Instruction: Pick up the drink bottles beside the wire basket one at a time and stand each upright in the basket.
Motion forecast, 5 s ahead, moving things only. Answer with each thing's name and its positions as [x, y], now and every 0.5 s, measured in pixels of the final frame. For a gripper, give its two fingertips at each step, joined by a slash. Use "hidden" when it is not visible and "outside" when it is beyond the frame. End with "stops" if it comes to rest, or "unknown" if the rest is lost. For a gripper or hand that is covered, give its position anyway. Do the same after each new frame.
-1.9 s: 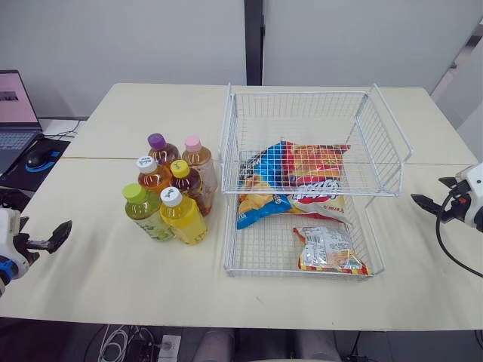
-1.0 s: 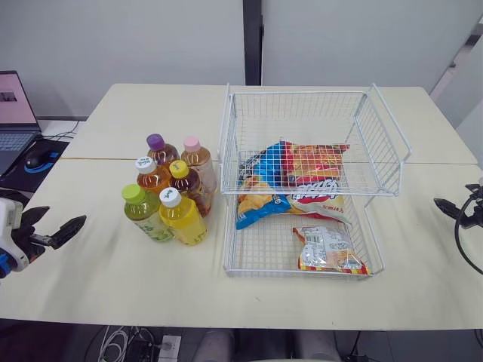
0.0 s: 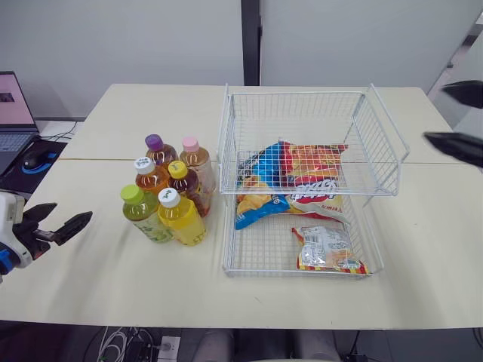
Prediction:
green bottle with green cap: [149, 213] [149, 213] [149, 213] [149, 213] [149, 213] [144, 217] [114, 197] [74, 127] [131, 59] [255, 50] [330, 76]
left gripper: [57, 204]/[93, 212] [45, 213]/[85, 220] [72, 188]/[115, 198] [100, 179]/[143, 188] [123, 180]/[155, 186] [126, 186]/[149, 190] [92, 155]/[118, 165] [42, 63]/[70, 76] outside [325, 0]/[340, 1] [345, 18]/[365, 32]
right gripper: [440, 89]/[423, 134] [325, 123]/[336, 177] [306, 141]/[322, 193] [299, 148]/[318, 200] [298, 144]/[317, 196] [298, 141]/[316, 193] [299, 133]/[318, 186] [319, 115]/[331, 167] [354, 102]/[354, 151] [382, 101]/[373, 148] [416, 100]/[397, 143]

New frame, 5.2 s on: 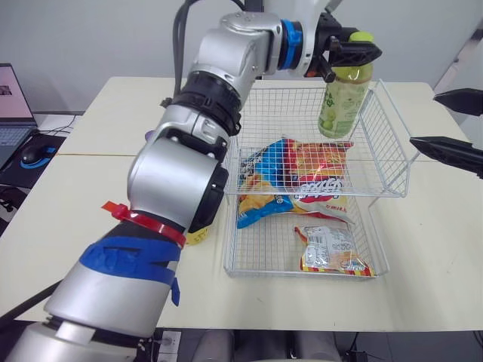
left gripper: [358, 29]/[382, 52] [369, 31]/[394, 54] [366, 24]/[401, 52] [329, 10]/[361, 30] [207, 58]/[241, 77] [85, 106]/[121, 124] [74, 149]/[106, 163] [129, 148]/[162, 156] [139, 150]/[161, 155] [143, 149]/[158, 151] [141, 149]/[162, 153]
right gripper: [432, 98]/[410, 140] [442, 92]/[415, 135] [448, 90]/[420, 133] [440, 88]/[414, 133] [385, 101]/[369, 147] [330, 113]/[325, 161] [292, 133]/[298, 184] [291, 139]/[300, 192] [293, 138]/[303, 192] [294, 135]/[303, 189] [291, 135]/[300, 188]

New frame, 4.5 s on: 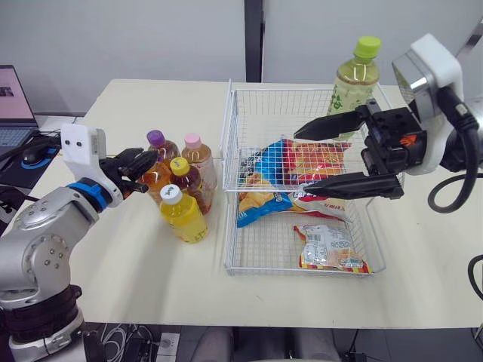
orange bottle with white cap: [157, 185] [157, 185] [157, 185] [157, 184] [150, 181] [129, 155] [139, 60] [238, 34] [294, 80] [309, 87] [305, 86]
left gripper: [143, 149]/[158, 151] [141, 149]/[162, 153] [138, 149]/[165, 155] [138, 149]/[167, 156] [138, 147]/[155, 152] [112, 134]/[130, 141] outside outside [303, 22]/[322, 41] [318, 29]/[338, 48] [318, 14]/[342, 37]
right gripper: [294, 135]/[303, 189] [291, 135]/[300, 188] [288, 135]/[297, 188] [287, 135]/[295, 188] [290, 133]/[298, 186] [306, 121]/[311, 174] [357, 83]/[352, 133] [376, 83]/[364, 131] [386, 84]/[371, 131] [408, 80]/[384, 125] [411, 75]/[385, 120]

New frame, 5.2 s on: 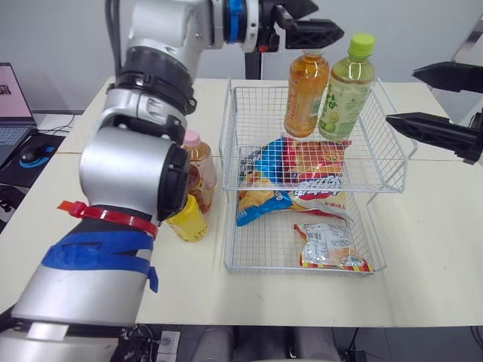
dark tea bottle with purple cap: hidden [165, 161] [165, 161] [165, 161] [165, 161] [165, 161] [165, 160] [139, 128] [122, 79] [208, 36] [244, 54]
left gripper: [318, 8]/[344, 32] [247, 10]/[271, 10] [181, 59]/[209, 63] [115, 108]/[148, 115] [104, 127]/[136, 134] [129, 125]/[156, 132] [151, 125]/[171, 130] [127, 87]/[144, 93] [89, 34]/[109, 44] outside [258, 0]/[273, 8]
right gripper: [412, 73]/[386, 118] [408, 72]/[381, 116] [356, 90]/[341, 137] [305, 107]/[301, 158] [285, 114]/[285, 166] [285, 114]/[286, 167] [285, 115]/[286, 168] [298, 104]/[296, 157] [321, 90]/[314, 141] [347, 90]/[337, 139] [359, 87]/[346, 134]

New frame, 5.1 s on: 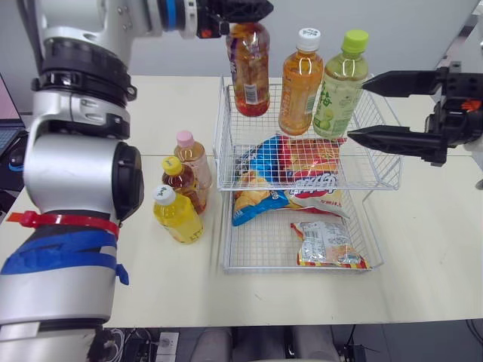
dark tea bottle with purple cap: [249, 60] [263, 80] stops
yellow bottle with white cap: [183, 216] [183, 216] [183, 216] [183, 216] [183, 216] [183, 216] [183, 216] [182, 214] [174, 204] [176, 163] [200, 84]
left gripper: [258, 0]/[273, 8] [268, 22]/[289, 37] [261, 0]/[287, 7] [184, 57]/[214, 71] [108, 113]/[142, 135] [98, 173]/[135, 198] [133, 171]/[171, 188] [162, 175]/[187, 184] [165, 166]/[183, 173] [159, 154]/[177, 162] outside
right gripper: [361, 86]/[347, 134] [379, 70]/[360, 118] [383, 66]/[362, 115] [350, 94]/[345, 147] [317, 121]/[328, 179] [291, 135]/[314, 192] [295, 138]/[318, 196] [298, 138]/[320, 197] [304, 127]/[323, 185] [322, 111]/[333, 166] [351, 97]/[353, 150]

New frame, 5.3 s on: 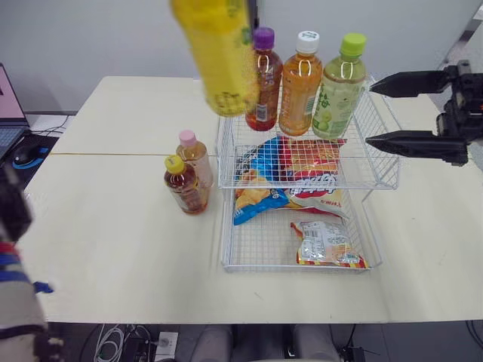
yellow bottle with white cap: [215, 36] [261, 63] [307, 89] [342, 111] stops
left gripper: outside outside outside [377, 38]/[407, 68] outside [121, 0]/[156, 23] [75, 89]/[113, 104] [129, 142]/[165, 152] [158, 151]/[195, 159] [165, 151]/[201, 160] [169, 151]/[204, 160]
right gripper: [369, 89]/[365, 140] [384, 92]/[376, 142] [399, 96]/[386, 144] [412, 98]/[395, 145] [415, 89]/[397, 140] [373, 91]/[367, 151] [306, 112]/[313, 170] [290, 124]/[299, 179] stops

